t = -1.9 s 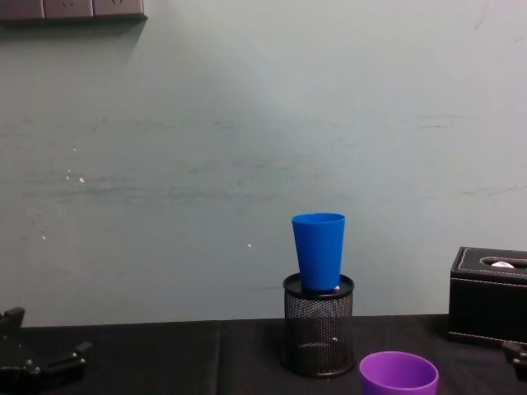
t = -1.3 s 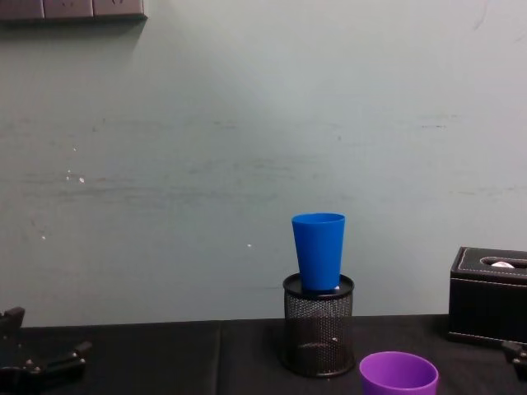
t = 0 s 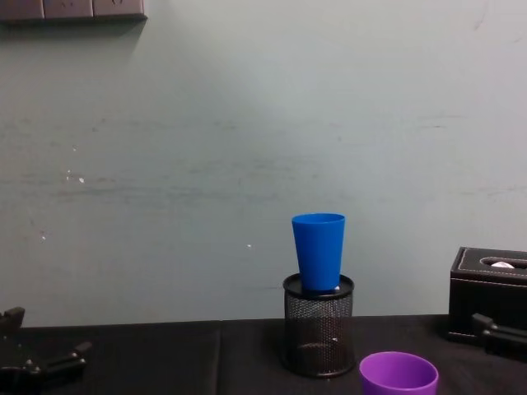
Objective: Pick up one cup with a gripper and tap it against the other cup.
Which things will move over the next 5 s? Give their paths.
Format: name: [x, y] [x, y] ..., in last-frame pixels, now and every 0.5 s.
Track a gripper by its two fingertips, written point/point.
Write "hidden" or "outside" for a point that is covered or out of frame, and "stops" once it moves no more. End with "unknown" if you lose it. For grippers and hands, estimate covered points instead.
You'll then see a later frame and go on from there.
purple plastic cup: [398, 393] [398, 393] [398, 393] [398, 393] [398, 393] [397, 393] [396, 393] [395, 392] [396, 392] [397, 388] [401, 372]
robot's right gripper: [477, 325]/outside [466, 342]/outside [428, 375]/[495, 341] outside/[460, 367] outside/[441, 375] outside/[435, 376] outside/[423, 375] outside/[418, 374] outside/[410, 377] outside/[409, 377] [368, 379]/[413, 358]

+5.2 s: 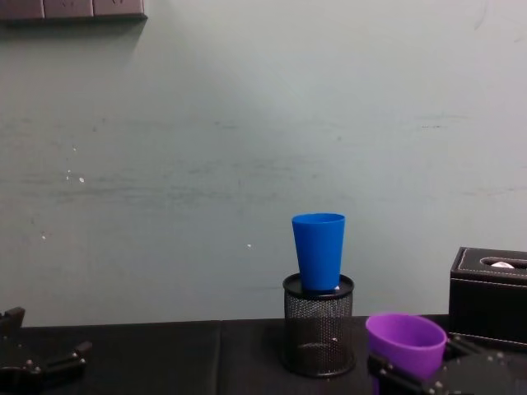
purple plastic cup: [403, 365] [417, 310] [423, 287] [429, 279] [433, 257] [409, 250] [392, 240] [377, 231] [368, 228] [358, 225] [359, 223]
robot's right gripper: [371, 362]/[416, 341] [385, 302]/[431, 281] [389, 279]/[436, 259] [396, 270]/[442, 251] [403, 245]/[447, 234] [382, 239]/[423, 229] [364, 225]/[403, 214] [351, 219]/[388, 209] [341, 217]/[377, 206] [334, 215]/[369, 205] [335, 214]/[370, 203]

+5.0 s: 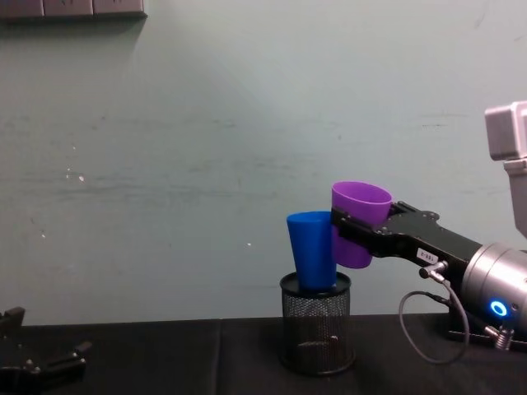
purple plastic cup: [359, 223] [363, 226] [367, 229] [371, 232] stops
robot's right gripper: [335, 214]/[370, 203] [340, 219]/[378, 209] [346, 222]/[384, 211] stops

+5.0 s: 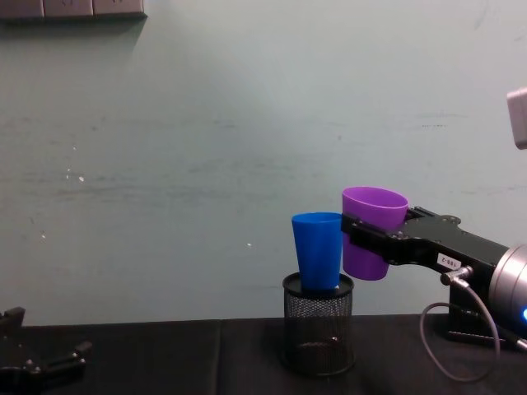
purple plastic cup: [371, 232] [371, 232] [370, 231] [366, 229] [363, 236] [361, 254] [371, 278] [390, 306] [397, 337] [403, 365] [411, 380]
robot's right gripper: [346, 221]/[384, 210] [346, 221]/[384, 210] [346, 221]/[384, 210] [340, 215]/[378, 205] [333, 225]/[372, 217] [331, 235]/[371, 226] [338, 263]/[381, 250] [356, 290]/[401, 277] [365, 323]/[410, 311] [372, 357]/[416, 342] [379, 378]/[423, 361]

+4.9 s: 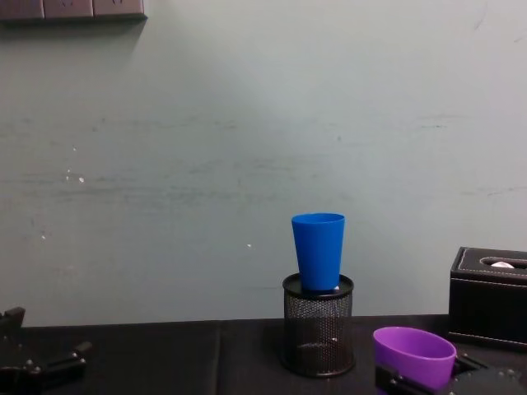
purple plastic cup: [410, 378] [417, 389] [413, 390] [413, 390] [412, 391] stops
robot's right gripper: [379, 373]/[423, 357] [384, 391]/[428, 373] [382, 393]/[424, 375] [382, 393]/[423, 373] outside/[427, 372] outside/[432, 371] outside/[426, 368] [369, 390]/[426, 353] [379, 347]/[439, 310] [429, 317]/[497, 286] [481, 333]/outside

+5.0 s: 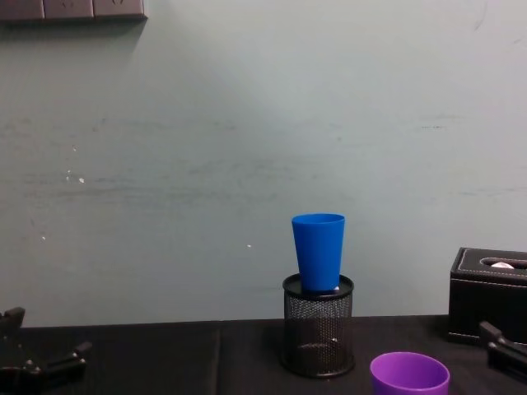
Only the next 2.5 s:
robot's right gripper: [481, 333]/outside [494, 372]/outside [491, 386]/outside stops

